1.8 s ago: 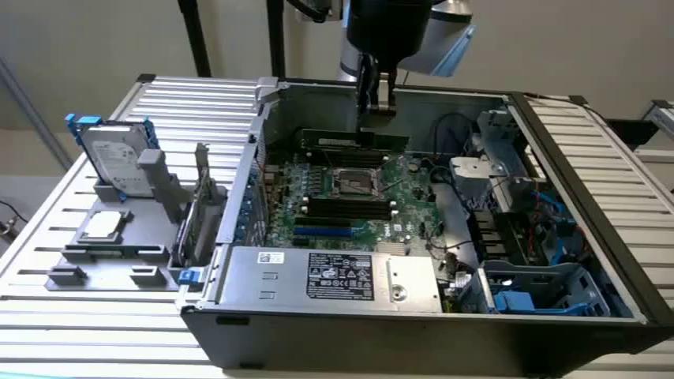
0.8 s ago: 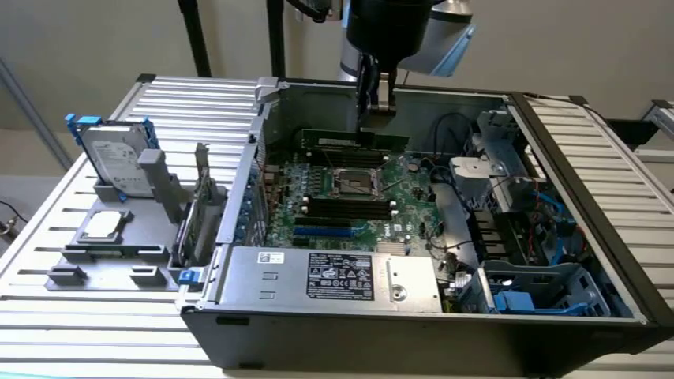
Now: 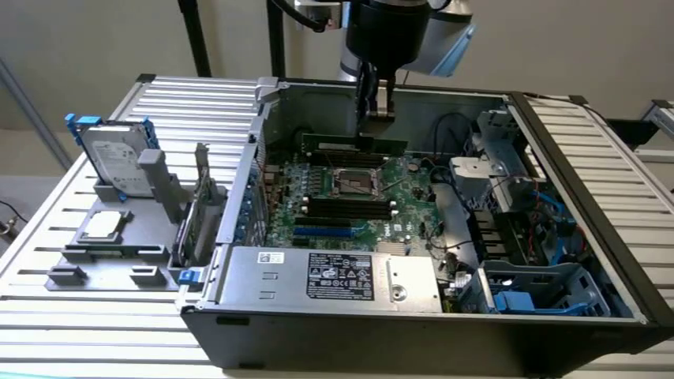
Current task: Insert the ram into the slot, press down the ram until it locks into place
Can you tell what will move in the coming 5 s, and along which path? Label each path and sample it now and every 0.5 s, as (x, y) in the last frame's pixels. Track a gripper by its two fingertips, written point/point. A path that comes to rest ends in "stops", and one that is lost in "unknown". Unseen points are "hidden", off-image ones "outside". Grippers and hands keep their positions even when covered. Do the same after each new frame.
green RAM stick: (355, 146) (355, 151) (355, 155) (355, 158) (355, 162) (355, 166) (355, 170) (356, 175) (356, 179) (356, 183) (356, 188)
gripper: (361, 143)/(361, 145) (361, 148)/(361, 150) (361, 152)/(361, 154) (360, 155)/(361, 157) (360, 158)/(360, 160) (360, 163)/(361, 165) (361, 168)/(361, 170) (362, 173)/(363, 175) (362, 178)/(362, 179) (362, 182)/(362, 184) (361, 187)/(362, 188)

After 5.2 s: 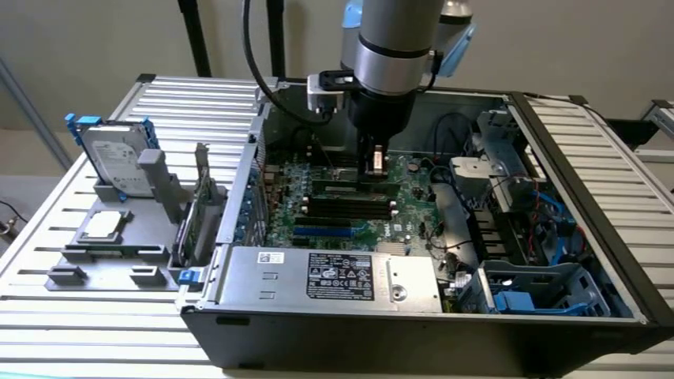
green RAM stick: (356, 191) (355, 194) (353, 197) (352, 199) stops
gripper: (361, 189)/(362, 190) (361, 192)/(361, 194) (359, 195)/(359, 196) (357, 197)/(357, 199) (357, 199)/(357, 200) stops

